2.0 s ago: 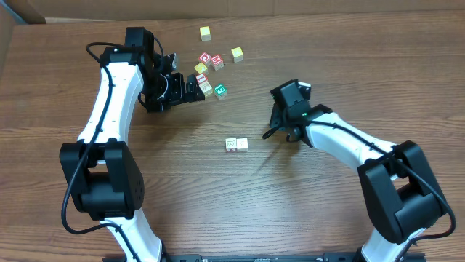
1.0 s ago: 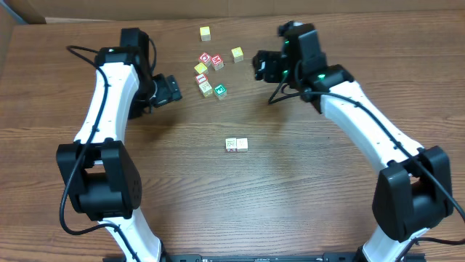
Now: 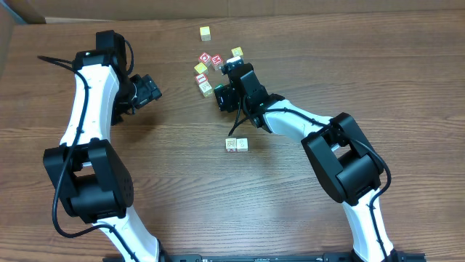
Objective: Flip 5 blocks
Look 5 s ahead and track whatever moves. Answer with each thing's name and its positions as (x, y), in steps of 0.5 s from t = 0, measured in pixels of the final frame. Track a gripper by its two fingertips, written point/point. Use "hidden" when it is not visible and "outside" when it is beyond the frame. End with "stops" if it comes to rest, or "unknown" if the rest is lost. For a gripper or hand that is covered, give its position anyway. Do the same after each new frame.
green F letter block: (220, 91) (220, 90) (221, 90) (222, 90) (227, 91) hidden (266, 136) (265, 143) stops
robot's right gripper: (218, 92)/(240, 82) (215, 94)/(233, 86) (216, 94)/(231, 87) (220, 92)/(227, 89) (230, 95)/(237, 92) (260, 118)/(267, 116) (259, 137)/(272, 136) (259, 134)/(281, 133) (285, 137)/(286, 137) (273, 143)/(273, 143) (270, 140)/(270, 140)

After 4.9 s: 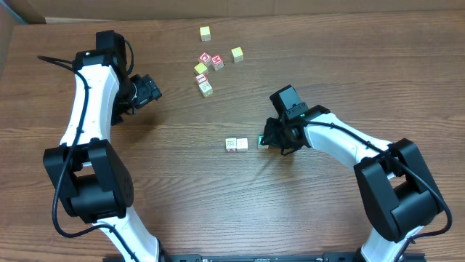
green F letter block: (263, 142) (256, 143) (253, 143) stops
robot's right gripper: (271, 140)/(271, 140) (263, 145)/(265, 146) (259, 140)/(264, 141) (261, 134)/(266, 134) (256, 125)/(261, 125) (253, 132)/(258, 132) (252, 131)/(258, 131) (265, 132)/(271, 132) (257, 138)/(266, 139) (268, 135)/(280, 136) (307, 111)/(338, 119)

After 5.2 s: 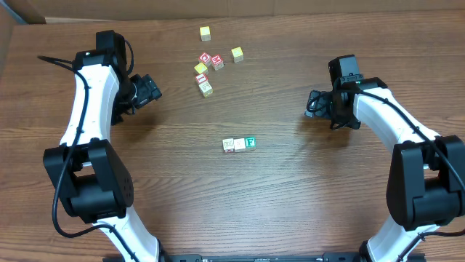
robot's left gripper: (124, 119)/(154, 100) (131, 112)/(158, 92) (183, 111)/(186, 110) (210, 70)/(210, 70) (186, 60)/(216, 56) (199, 82)/(217, 77) (199, 86)/(212, 81) (200, 91)/(213, 86) (201, 93)/(213, 88) (197, 92)/(209, 88) (197, 92)/(207, 88)

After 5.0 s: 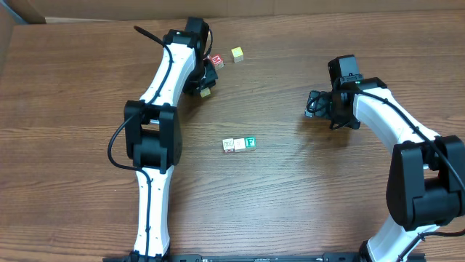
pale yellow picture block: (204, 90) (203, 90) (202, 90) (205, 90) (206, 90) (205, 90) (197, 86) (183, 79) (202, 97) (215, 116) (212, 128)
robot's left gripper: (197, 92)/(207, 88) (196, 89)/(207, 84) (197, 90)/(205, 86) (200, 90)/(210, 86) (198, 91)/(209, 88) (199, 93)/(208, 90) (200, 92)/(205, 91) (183, 72)/(188, 71) (194, 92)/(200, 91) (218, 121)/(224, 120) (205, 123)/(210, 123)

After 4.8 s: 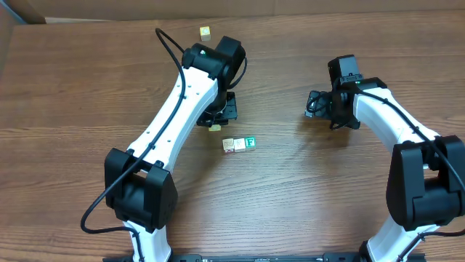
pale yellow picture block: (214, 124) (208, 134) (205, 141) (208, 144) (207, 144) (207, 147) (206, 147) (206, 147) (206, 147) (215, 147) (223, 147)
robot's left gripper: (211, 124)/(216, 123) (201, 129)/(205, 128) (204, 141)/(208, 140) (205, 145)/(210, 144) (202, 145)/(210, 144) (202, 145)/(211, 144) (199, 142)/(208, 140) (191, 117)/(191, 117) (192, 150)/(192, 150) (205, 147)/(205, 147) (214, 148)/(214, 148)

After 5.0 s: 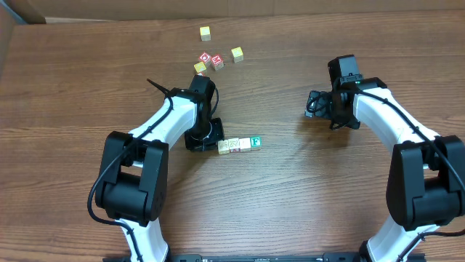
red I letter block: (200, 80) hidden (200, 80) (200, 80) (200, 80) (199, 81) (199, 81) (197, 85) (188, 96) (183, 118) (194, 138)
robot's left gripper: (214, 148)/(214, 148) (205, 121)/(205, 121) (191, 66)/(219, 62) (192, 69)/(215, 66) (190, 81)/(205, 78) (190, 80)/(200, 77) (192, 82)/(199, 80) (194, 86)/(198, 85) (184, 86)/(188, 85) (177, 114)/(181, 114) (193, 137)/(196, 137)

